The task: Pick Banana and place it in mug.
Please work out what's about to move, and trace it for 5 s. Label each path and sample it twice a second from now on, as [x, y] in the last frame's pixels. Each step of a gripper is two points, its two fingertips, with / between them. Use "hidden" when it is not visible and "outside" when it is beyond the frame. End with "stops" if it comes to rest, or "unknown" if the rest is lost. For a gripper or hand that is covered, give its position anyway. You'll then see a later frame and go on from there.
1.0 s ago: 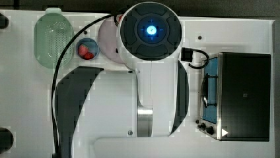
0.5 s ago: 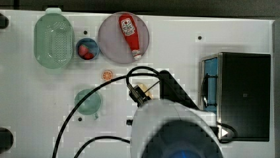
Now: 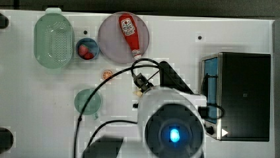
peeled yellow toy banana: [143, 92] [143, 92] [143, 92] [143, 92] hidden hidden hidden [156, 92] hidden [67, 108] [69, 107]
gripper: [164, 105]/[145, 83] [159, 108]/[141, 99] [159, 98]/[140, 95] [161, 97]/[143, 94] [154, 95]/[141, 94] [152, 94]/[145, 93] [156, 97]/[147, 95] [167, 96]/[155, 94] [147, 104]/[134, 101] [81, 106]/[71, 103] [70, 107]/[60, 103]

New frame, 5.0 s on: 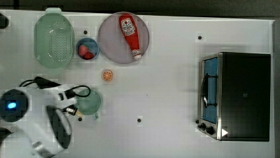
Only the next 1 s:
gripper: [71, 106]/[61, 102] [91, 110]/[82, 105] [92, 108]/[74, 98]

